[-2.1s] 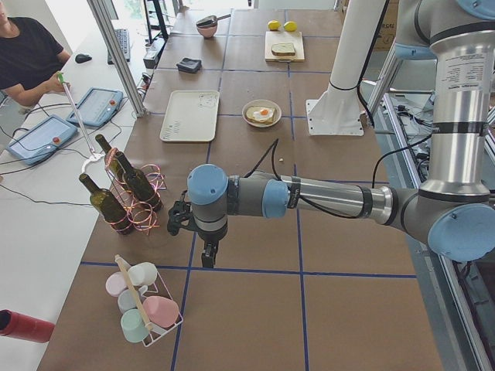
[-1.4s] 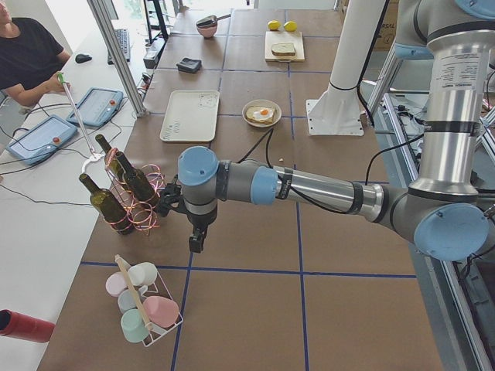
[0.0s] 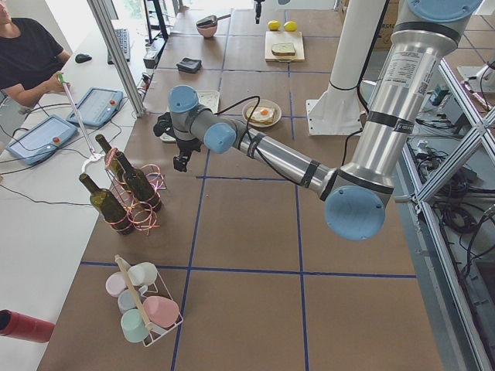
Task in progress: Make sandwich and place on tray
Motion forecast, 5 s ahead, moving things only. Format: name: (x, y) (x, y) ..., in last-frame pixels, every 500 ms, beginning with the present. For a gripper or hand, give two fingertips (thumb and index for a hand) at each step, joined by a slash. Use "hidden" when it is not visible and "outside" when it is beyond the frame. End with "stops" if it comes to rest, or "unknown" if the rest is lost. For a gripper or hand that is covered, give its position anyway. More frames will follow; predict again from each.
plain bread slice: (283, 49) (283, 49) (283, 49) (283, 49) (283, 49) (283, 49) (284, 48) (282, 47) (273, 44) (264, 41) (255, 58)
hand on the left: (60, 74)/(67, 83) (60, 74)/(67, 83) (60, 74)/(67, 83) (60, 74)/(67, 83) (60, 75)/(67, 84) (56, 77)/(63, 87) (55, 74)/(59, 82) (59, 66)/(61, 70) (70, 62)/(75, 64) (80, 58)/(88, 57) (82, 57)/(91, 57)
robot's right gripper: (257, 25)/(257, 21) (272, 33)/(272, 28) (280, 44)/(279, 38) (283, 47)/(282, 42) (284, 48)/(283, 45) (285, 49)/(284, 46) (284, 48)/(284, 46) (285, 44)/(285, 43) (280, 39)/(280, 39) (265, 38)/(265, 38) (246, 51)/(246, 51)

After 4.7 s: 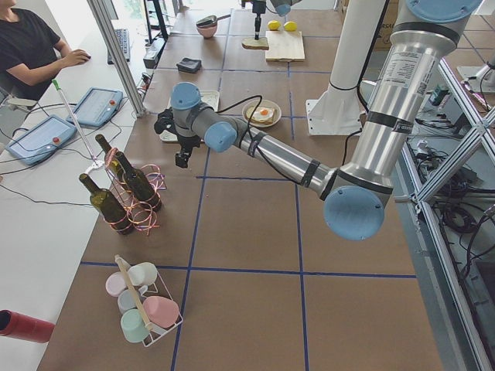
plain bread slice: (255, 43) (255, 71) (255, 97) (256, 102) (258, 106) (259, 109) (259, 109) hidden (259, 109) stops
hand on the left: (82, 57)/(90, 56) (82, 57)/(91, 57) (82, 57)/(91, 57) (88, 51)/(96, 51) (96, 44)/(102, 43) (105, 37)/(111, 36) (110, 36)/(120, 35) (86, 51)/(95, 53) (81, 55)/(90, 57) stops
robot's left gripper: (186, 167)/(197, 148) (185, 167)/(197, 149) (185, 168)/(197, 149) (185, 168)/(197, 150) (185, 168)/(197, 150) (192, 159)/(201, 140) (211, 141)/(216, 124) (238, 133)/(240, 118) (256, 131)/(257, 120) (263, 129)/(263, 125) (263, 128)/(263, 127)
robot's right gripper: (255, 42)/(255, 42) (245, 64)/(245, 64) (256, 91)/(256, 91) (257, 102)/(257, 102) (260, 105)/(261, 104) (252, 99)/(254, 94) (236, 79)/(238, 73) (230, 55)/(229, 48) (225, 39)/(223, 33) (224, 36)/(224, 30) (224, 35)/(224, 30)

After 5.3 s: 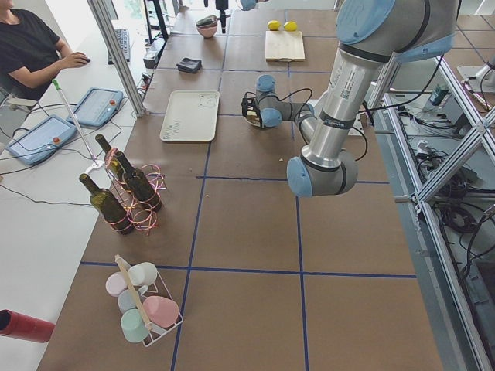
plain bread slice: (259, 109) (259, 108) (245, 105) (222, 101) (202, 100) (185, 103) (182, 106) stops
round beige plate: (261, 114) (261, 112) (247, 108) (224, 103) (204, 101) (189, 105) (186, 108) stops
toast with fried egg: (261, 114) (261, 112) (247, 109) (224, 104) (204, 103) (188, 106) (185, 109) (186, 112) hidden hidden (186, 113)
hand on the left: (81, 56)/(90, 60) (81, 56)/(90, 60) (76, 53)/(84, 57) (68, 46)/(75, 52) (64, 46)/(69, 51) (64, 56)/(69, 56) (64, 59)/(69, 58) stops
robot's left gripper: (262, 128)/(262, 127) (261, 126)/(261, 126) (253, 119)/(253, 118) (231, 113)/(231, 113) (215, 115)/(215, 114) (202, 116)/(202, 115) (202, 117)/(200, 115) (215, 129)/(208, 116) (209, 139)/(208, 122) (187, 162)/(194, 146) (181, 206)/(194, 186)
robot's right gripper: (224, 35)/(223, 29) (224, 34)/(223, 28) (225, 33)/(224, 27) (227, 25)/(225, 19) (231, 17)/(229, 11) (234, 16)/(232, 10) (235, 14)/(233, 8) stops

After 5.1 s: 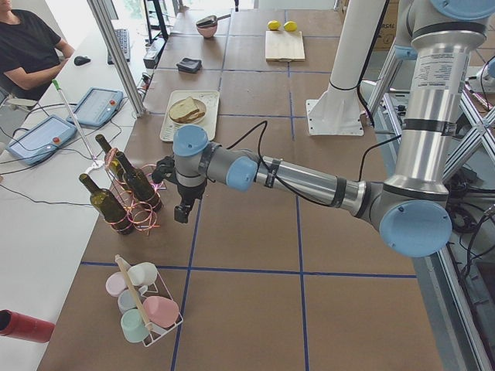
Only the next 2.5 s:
robot's left gripper: (185, 220)/(198, 199) (199, 251)/(210, 227) (206, 272)/(213, 245) stops
robot's right gripper: (237, 13)/(237, 7) (238, 8)/(238, 3) (242, 7)/(242, 3) stops

